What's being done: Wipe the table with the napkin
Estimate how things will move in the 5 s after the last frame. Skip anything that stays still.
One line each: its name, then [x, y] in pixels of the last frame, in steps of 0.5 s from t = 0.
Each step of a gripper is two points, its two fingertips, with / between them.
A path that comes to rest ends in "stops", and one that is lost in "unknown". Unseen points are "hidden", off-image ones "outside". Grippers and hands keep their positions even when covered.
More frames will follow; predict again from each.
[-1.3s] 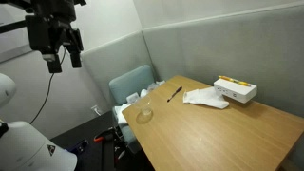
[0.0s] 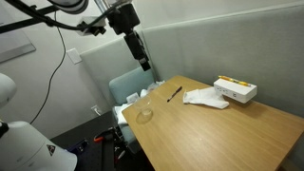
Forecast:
white napkin: [207, 98] [207, 98] [207, 98] [207, 98] [207, 98] [207, 98] [207, 98] [207, 98] [210, 108] [223, 137] [230, 159]
gripper: [149, 68]/[147, 61] [161, 64]/[158, 55] [183, 69]/[178, 57] [194, 84]/[190, 72] [195, 92]/[192, 81] [198, 97]/[194, 87] [199, 99]/[198, 94] [199, 98]/[199, 97] [199, 106]/[199, 106] [207, 133]/[207, 132] [221, 166]/[221, 166]

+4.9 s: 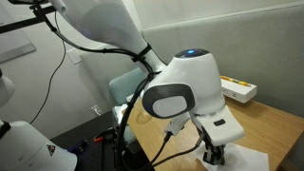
white napkin: [236, 164] [213, 146] [180, 117] [191, 129] [213, 152] [233, 168] [219, 150] [198, 119] [194, 99] [197, 99] [200, 98]
gripper: [222, 162]/[222, 162] [198, 138]/[198, 137] [171, 110]/[171, 110] [178, 123]/[178, 123] [198, 148]/[198, 148] outside [209, 149]/[209, 149] [180, 110]/[180, 110] [188, 88]/[188, 88] [194, 93]/[194, 93] [196, 96]/[194, 90]

